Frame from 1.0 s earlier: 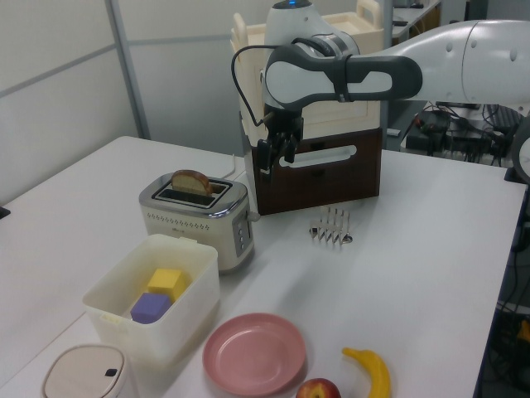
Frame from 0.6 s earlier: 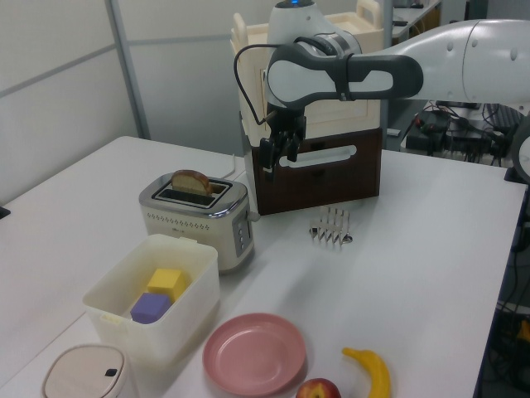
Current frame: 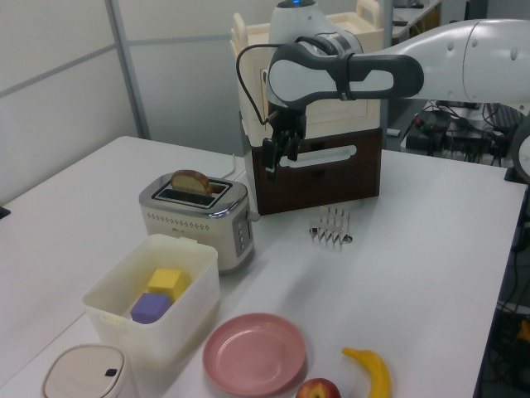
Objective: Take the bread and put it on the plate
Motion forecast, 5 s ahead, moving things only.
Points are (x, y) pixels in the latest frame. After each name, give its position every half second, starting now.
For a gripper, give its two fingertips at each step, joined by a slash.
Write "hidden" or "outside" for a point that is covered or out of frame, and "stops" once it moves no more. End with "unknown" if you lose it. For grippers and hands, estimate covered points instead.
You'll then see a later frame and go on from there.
slice of bread: (193, 195) (193, 195) (193, 195) (193, 195) (193, 195) (193, 195) (193, 195) (192, 194) (191, 193) (190, 188) (188, 173)
gripper: (291, 160)/(272, 178) (289, 161)/(270, 180) (276, 156)/(256, 174) (249, 161)/(225, 173) (227, 162)/(200, 173) (220, 167)/(193, 178) (210, 182)/(188, 192) (203, 184)/(198, 187) (201, 184)/(198, 185) (198, 176)/(195, 177) (196, 164)/(192, 165)

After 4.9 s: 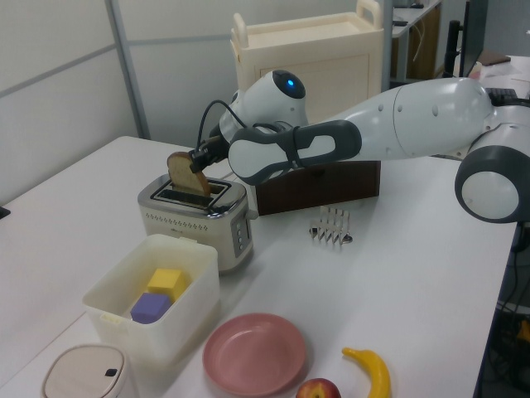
slice of bread: (189, 180) (184, 148) (189, 114) (220, 150) (254, 208) (259, 256) (263, 294) (250, 327) (235, 350) stops
gripper: (197, 169)/(193, 170) (193, 136)/(190, 137) (199, 97)/(196, 98) (228, 130)/(225, 131) (254, 181)/(252, 182) (253, 232)/(251, 235) (256, 272)/(254, 274) (253, 289)/(250, 295) (253, 287)/(239, 316) (261, 237)/(244, 263) (288, 190)/(269, 213)

